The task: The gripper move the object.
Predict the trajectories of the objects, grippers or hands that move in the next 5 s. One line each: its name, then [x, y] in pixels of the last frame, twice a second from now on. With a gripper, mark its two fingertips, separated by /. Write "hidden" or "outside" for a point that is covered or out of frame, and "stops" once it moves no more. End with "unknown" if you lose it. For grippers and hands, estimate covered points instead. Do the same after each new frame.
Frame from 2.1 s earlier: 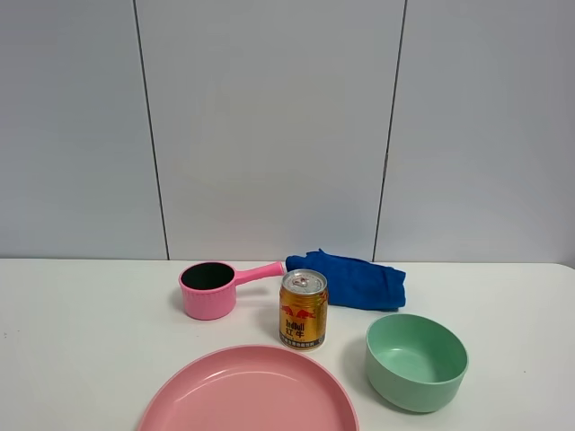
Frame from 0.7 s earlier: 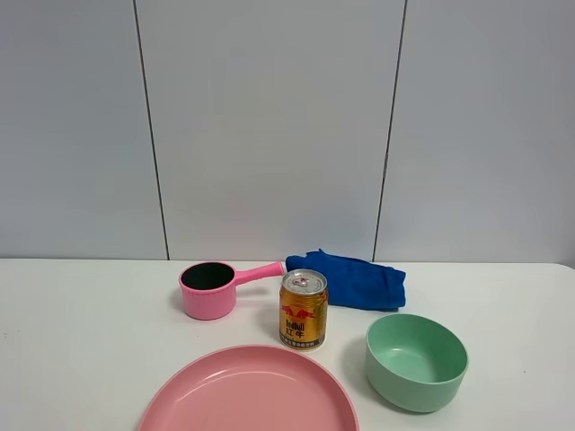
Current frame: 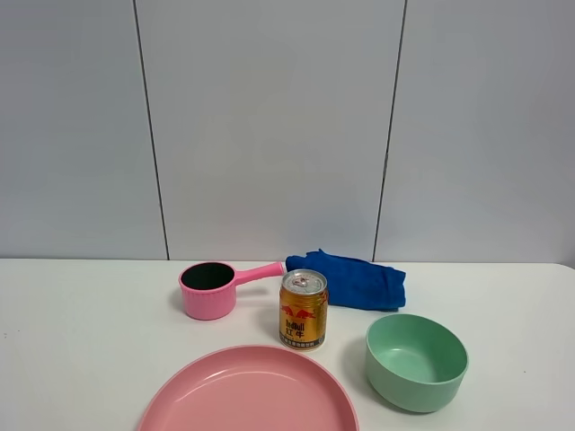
black robot gripper: outside outside [258, 183]/[254, 180] [288, 222]/[284, 218] [326, 220]/[321, 216] [344, 259]/[339, 255] [347, 290]/[341, 281] [331, 309]/[325, 294] [318, 327]/[311, 298] [312, 331]/[308, 298] [308, 338]/[307, 304]

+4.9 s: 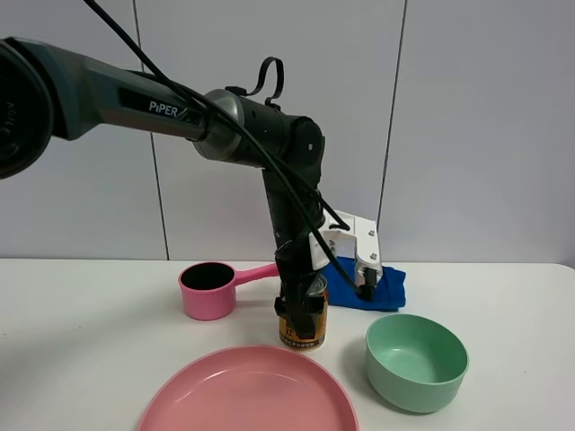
gold Red Bull can: [303, 310] [305, 311] [308, 313] [328, 282] [372, 212] [428, 196] [466, 217] [512, 264] [470, 326] [488, 318] [496, 353]
black robot gripper: [307, 338]/[306, 304] [308, 338]/[309, 306] [309, 338]/[312, 308] [332, 307]/[332, 282] [383, 235]/[375, 218] [445, 220]/[428, 204] [485, 244]/[463, 225] [534, 299]/[506, 273] [493, 360]/[466, 330] [519, 353]/[480, 323] [530, 395]/[481, 357]

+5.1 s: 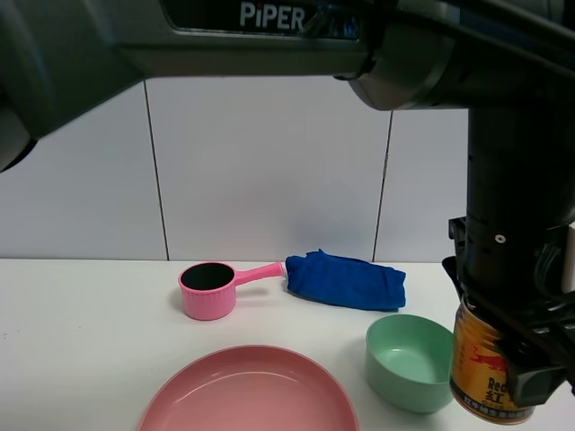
gold Red Bull can: [496, 361] [466, 393] [440, 391] [437, 406] [432, 417] [446, 425] [438, 423] [436, 423] [437, 423] [450, 423] [451, 422]
black robot gripper: [531, 404]/[481, 365] [509, 429]/[442, 384] [481, 424]/[401, 373] [481, 429]/[396, 392] [476, 429]/[392, 401] [490, 429]/[405, 408] [480, 429]/[399, 404] [477, 429]/[397, 403] [478, 429]/[398, 402] [494, 418]/[410, 387] [491, 352]/[407, 311]

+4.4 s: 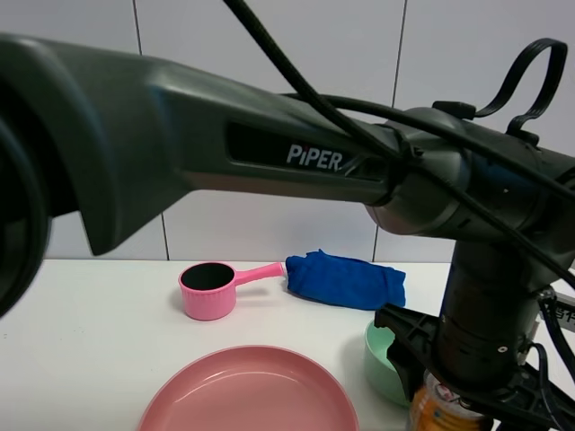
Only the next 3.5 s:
black robot gripper: [494, 429]/[411, 402] [491, 365]/[408, 326] [488, 299]/[405, 250] [372, 29]/[291, 17] [89, 114]/[64, 114] outside outside outside

